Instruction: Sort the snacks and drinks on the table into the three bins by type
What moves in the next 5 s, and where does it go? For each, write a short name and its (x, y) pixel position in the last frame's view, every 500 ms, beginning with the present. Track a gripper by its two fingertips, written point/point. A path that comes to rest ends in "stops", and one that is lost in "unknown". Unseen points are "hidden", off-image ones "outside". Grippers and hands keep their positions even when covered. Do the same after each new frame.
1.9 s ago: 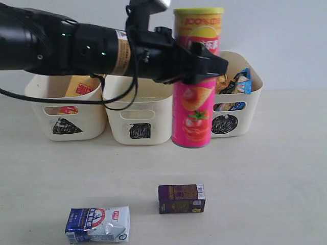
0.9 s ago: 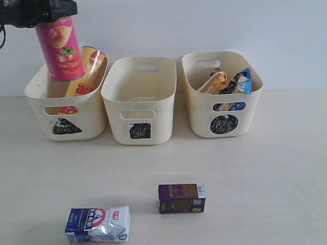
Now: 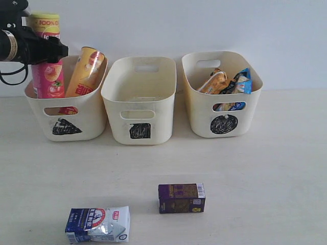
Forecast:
pink Lay's chip can: (48, 63) (56, 82) (65, 92) stops
yellow chip can: (82, 85) (85, 86) (84, 98) stops
robot's left gripper: (41, 48)/(66, 50) (34, 47)/(72, 50) (27, 6)/(54, 8) (4, 9)/(6, 9) outside outside outside stops

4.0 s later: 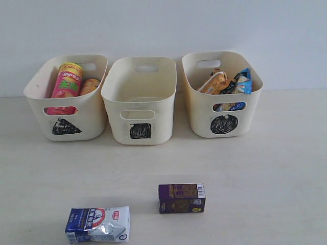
robot's right gripper: outside outside outside outside outside outside outside outside outside (252, 103)/(252, 103) (197, 158)/(197, 158)

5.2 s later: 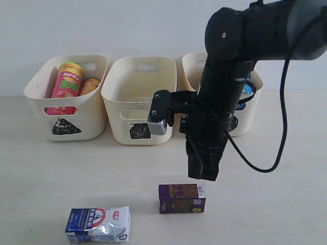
purple drink carton: (182, 199) (182, 199) (179, 189) (164, 140) (150, 91) (143, 65) (146, 78) (145, 100) (145, 123) hidden hidden
robot's right gripper: (192, 177)/(192, 172) (177, 201)/(180, 165) (177, 217)/(179, 182) (168, 177)/(170, 167) (135, 96)/(144, 90) (133, 60)/(143, 56) (134, 77)/(151, 69) (125, 76)/(152, 64) (127, 104)/(127, 104) (106, 185)/(106, 185) (80, 237)/(90, 183)

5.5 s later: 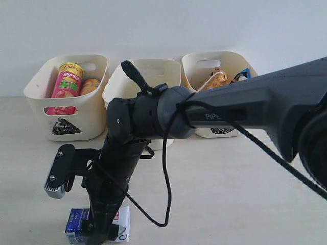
blue and white milk carton: (98, 225) (94, 193) (91, 162) (106, 97) (117, 61) (128, 60) (135, 80) (136, 117) stops
robot's right gripper: outside/(97, 195) (93, 235)/(97, 211) (88, 211)/(94, 188) (93, 108)/(108, 93) (103, 50)/(121, 40) (118, 67)/(136, 60) (123, 76)/(140, 71) (116, 78)/(148, 69) (125, 83)/(125, 83) (117, 100)/(117, 100) (210, 103)/(210, 103)

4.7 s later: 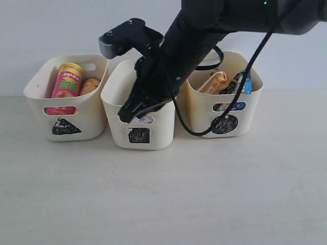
robot's right gripper: (136, 114)/(136, 114) (274, 87)/(274, 87) outside outside outside outside outside outside outside stops

